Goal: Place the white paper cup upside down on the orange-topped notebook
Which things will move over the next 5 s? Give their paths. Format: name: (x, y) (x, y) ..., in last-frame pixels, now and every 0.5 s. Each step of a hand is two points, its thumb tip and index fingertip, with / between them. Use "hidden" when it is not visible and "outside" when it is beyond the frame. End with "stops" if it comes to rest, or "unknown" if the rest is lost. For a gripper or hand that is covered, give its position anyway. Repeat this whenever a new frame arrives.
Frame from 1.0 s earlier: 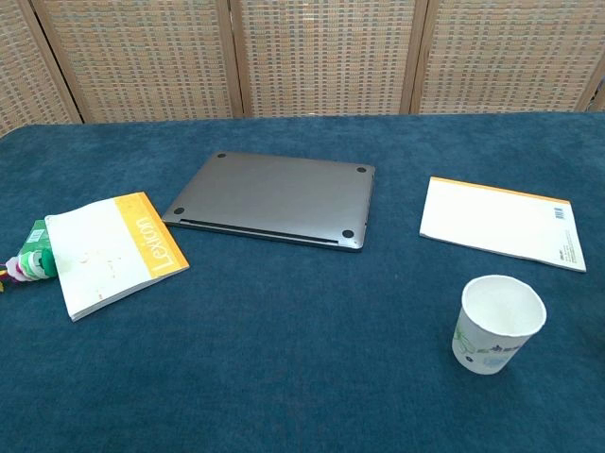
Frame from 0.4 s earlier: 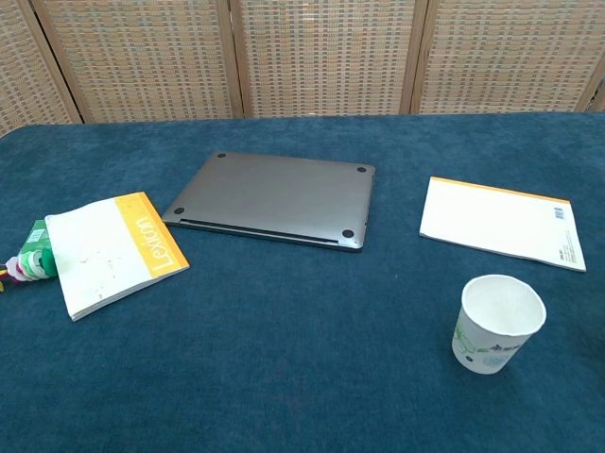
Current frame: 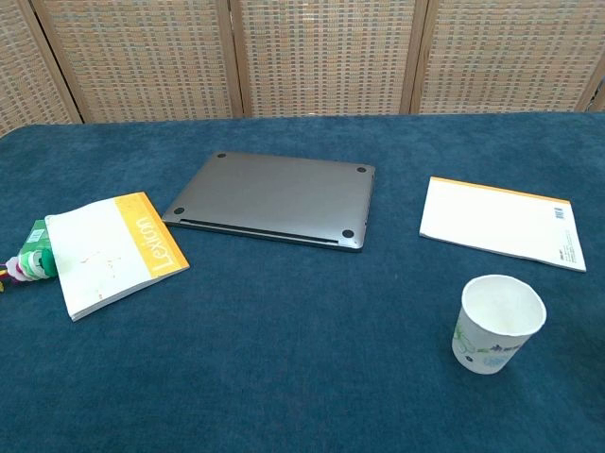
white paper cup: (495, 324) (495, 324) (495, 324) (494, 324) (488, 323) (462, 271) (451, 212) (472, 215) (501, 224) (522, 233) (521, 244)
five-fingered robot hand: outside (574, 358)/(505, 244) (545, 360)/(480, 255) (524, 355)/(469, 267) (502, 346)/(465, 280) (472, 287)/(450, 227) (457, 220)/(451, 170) (476, 222)/(477, 180) (510, 234)/(510, 189) (525, 243)/(513, 183) (517, 258)/(497, 200)

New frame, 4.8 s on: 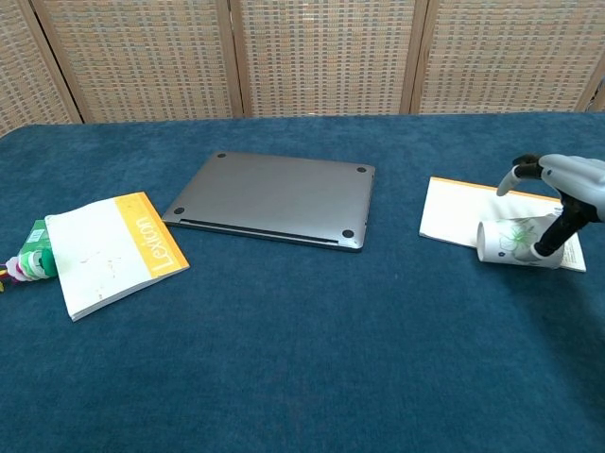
white paper cup: (522, 242) (521, 247) (521, 253) (519, 255) (500, 245) (466, 208) (463, 216) (475, 226) (493, 235) (506, 248) (511, 256)
five-fingered robot hand: (516, 256)/(500, 193) (518, 260)/(493, 210) (506, 271)/(490, 223) (499, 274)/(485, 230) (477, 255)/(472, 214) (445, 205)/(456, 165) (446, 211)/(458, 175) (456, 223)/(467, 186) (484, 231)/(498, 195) (515, 240)/(523, 178) (576, 245)/(565, 145)

